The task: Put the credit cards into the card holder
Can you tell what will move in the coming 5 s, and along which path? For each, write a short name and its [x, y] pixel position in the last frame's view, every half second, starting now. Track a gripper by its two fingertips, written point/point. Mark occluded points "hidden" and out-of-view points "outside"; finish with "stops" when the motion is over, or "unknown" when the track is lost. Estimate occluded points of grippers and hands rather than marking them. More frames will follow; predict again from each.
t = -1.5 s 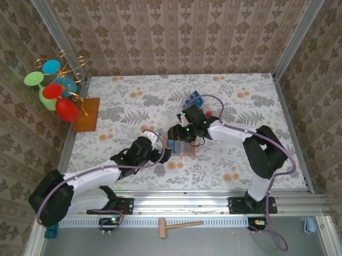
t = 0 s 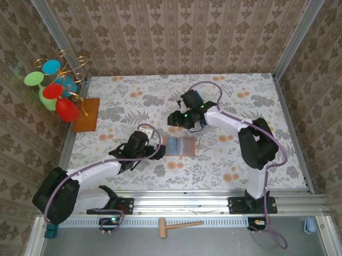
blue credit card: [203, 119] [203, 119] [203, 119] [202, 119] [201, 117] [198, 123] [193, 133] [188, 139] [184, 143] stops
robot's right gripper: [169, 124]/[177, 125] [196, 108]/[203, 107] [201, 115]/[206, 114] [201, 116]/[205, 115] [201, 115]/[201, 115] [199, 110]/[199, 110] [194, 121]/[194, 121] [187, 135]/[187, 135] [184, 140]/[184, 140] [186, 142]/[186, 142] [186, 142]/[186, 142]

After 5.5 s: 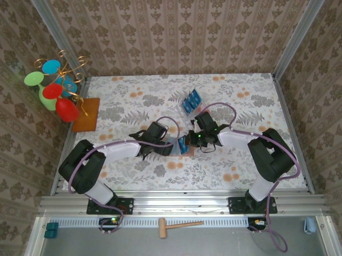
robot's left gripper: [152, 139]/[168, 147] [150, 143]/[166, 149] [148, 143]/[165, 149] [147, 145]/[164, 150] [147, 145]/[164, 151] [147, 145]/[164, 151] [146, 146]/[163, 151] [146, 146]/[163, 151] [143, 145]/[160, 150] [147, 143]/[164, 149] [146, 145]/[164, 151]

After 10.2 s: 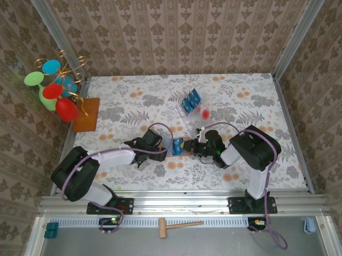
robot's right gripper: [181, 146]/[181, 146] [180, 145]/[180, 145] [180, 146]/[180, 146] [178, 145]/[178, 145] [175, 143]/[177, 145] [175, 141]/[183, 144] [178, 139]/[187, 142] [187, 139]/[188, 139] [190, 143]/[190, 143] [188, 143]/[188, 143] [183, 145]/[183, 145]

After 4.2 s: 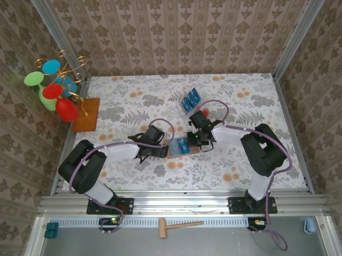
blue credit card: [183, 146] [180, 147] [177, 147] stops
robot's left gripper: [146, 146]/[163, 150] [146, 145]/[163, 150] [146, 145]/[163, 150] [146, 145]/[163, 149] [141, 143]/[159, 146] [142, 144]/[159, 146] [143, 145]/[160, 148] [143, 142]/[160, 144] [154, 140]/[170, 141] [159, 141]/[174, 141] [163, 139]/[178, 139]
robot's right gripper: [190, 143]/[190, 143] [186, 144]/[186, 144] [182, 144]/[182, 144] [179, 144]/[179, 144] [181, 142]/[181, 142] [180, 146]/[180, 146] [178, 148]/[178, 148] [178, 144]/[184, 145] [192, 148]/[203, 148] [194, 150]/[204, 151] [195, 150]/[200, 150]

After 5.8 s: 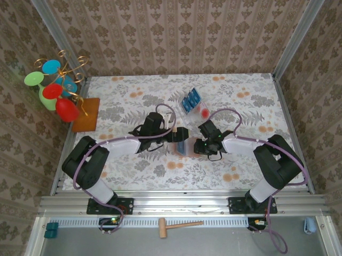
blue credit card: [181, 146] [192, 147] [194, 147] [192, 147] [179, 148] [170, 148] [170, 148] [172, 148] hidden hidden hidden
tan card holder wallet: [186, 147] [198, 148] [200, 149] [198, 149] [186, 149] [177, 149] [176, 149] [179, 148] [181, 148] [186, 149] [189, 149]
robot's left gripper: [176, 134]/[189, 134] [188, 133]/[201, 132] [197, 135]/[210, 135] [178, 129]/[191, 127] [161, 137]/[175, 134] [158, 141]/[172, 139] [159, 141]/[173, 139] [162, 140]/[176, 139] [178, 138]/[191, 137] [184, 138]/[197, 138] [185, 138]/[198, 137]
robot's right gripper: [196, 150]/[200, 150] [206, 135]/[214, 138] [215, 142]/[223, 146] [213, 149]/[218, 151] [203, 149]/[203, 149] [194, 148]/[194, 148] [193, 148]/[194, 148] [193, 148]/[193, 148] [192, 148]/[193, 148] [190, 144]/[198, 146] [203, 134]/[210, 137]

